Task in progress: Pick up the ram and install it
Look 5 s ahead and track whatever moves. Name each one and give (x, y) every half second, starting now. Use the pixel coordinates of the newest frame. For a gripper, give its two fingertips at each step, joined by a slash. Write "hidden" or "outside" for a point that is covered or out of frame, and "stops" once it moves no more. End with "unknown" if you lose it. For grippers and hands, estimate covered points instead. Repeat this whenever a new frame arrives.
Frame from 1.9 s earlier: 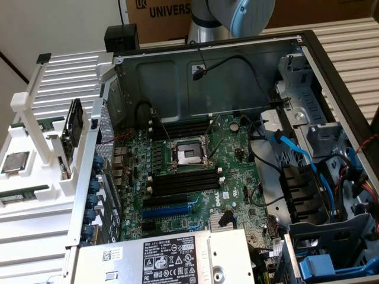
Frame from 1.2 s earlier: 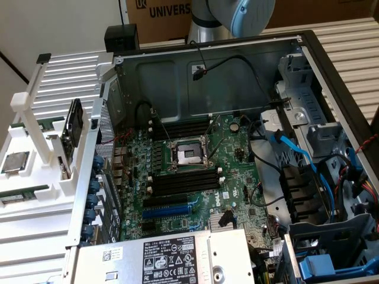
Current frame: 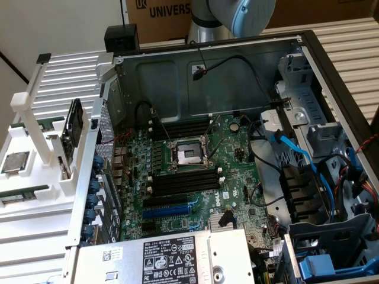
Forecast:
black robot gripper: outside outside outside outside outside outside (3, 174)/(8, 167) (4, 176)/(9, 168) (5, 179)/(10, 170) (6, 181)/(11, 172) (7, 183)/(12, 173)

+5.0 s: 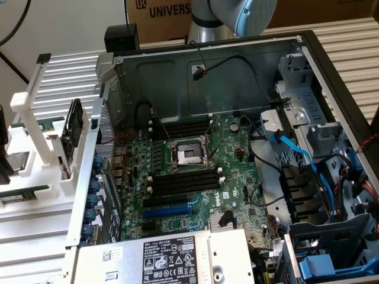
black robot gripper: (7, 183)/(12, 173) (7, 183)/(12, 173) (8, 185)/(13, 175) (9, 187)/(14, 177) (11, 189)/(16, 179) (12, 191)/(17, 180) (13, 191)/(17, 180) (14, 192)/(19, 181) (15, 192)/(20, 182) (17, 193)/(22, 183) (18, 194)/(23, 184)

